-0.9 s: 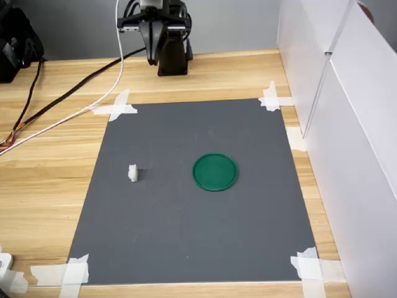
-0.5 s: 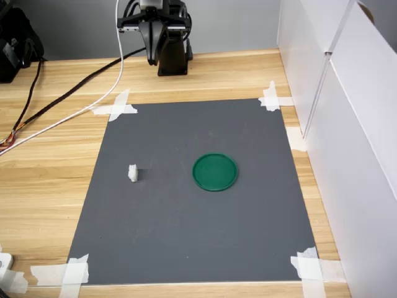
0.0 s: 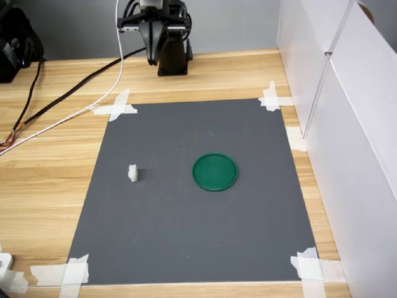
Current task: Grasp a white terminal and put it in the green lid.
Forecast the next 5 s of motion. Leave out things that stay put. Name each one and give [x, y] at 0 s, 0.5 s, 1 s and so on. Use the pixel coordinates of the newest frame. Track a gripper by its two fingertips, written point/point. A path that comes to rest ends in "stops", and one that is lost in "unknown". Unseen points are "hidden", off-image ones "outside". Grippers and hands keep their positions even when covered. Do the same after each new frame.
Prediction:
white terminal block: [133, 173] [133, 173] [133, 173] [133, 173] [133, 173] [133, 173] [133, 173] [133, 173] [133, 173] hidden [150, 167]
gripper: [154, 63]/[154, 63] [154, 63]/[154, 63] [150, 64]/[150, 64] [140, 91]/[140, 91] [140, 126]/[140, 126] [156, 140]/[129, 146] [155, 149]/[112, 159] [142, 151]/[104, 165] [149, 161]/[115, 178] [143, 167]/[126, 176] [149, 165]/[144, 168]

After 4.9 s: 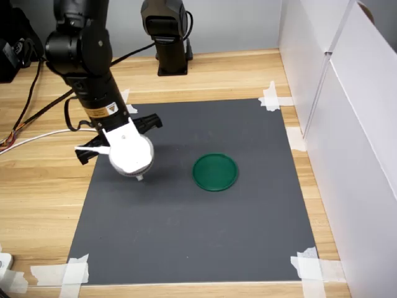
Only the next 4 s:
white terminal block: [137, 172] [203, 147] [209, 157] [213, 164] [210, 164] stops
gripper: [141, 168]/[135, 171] [200, 144]/[195, 149] [213, 151]/[209, 155] [211, 159]/[207, 164] [219, 149]/[199, 176] [238, 127]/[219, 146] [220, 64]/[220, 64] [179, 56]/[179, 56] [154, 39]/[154, 39]

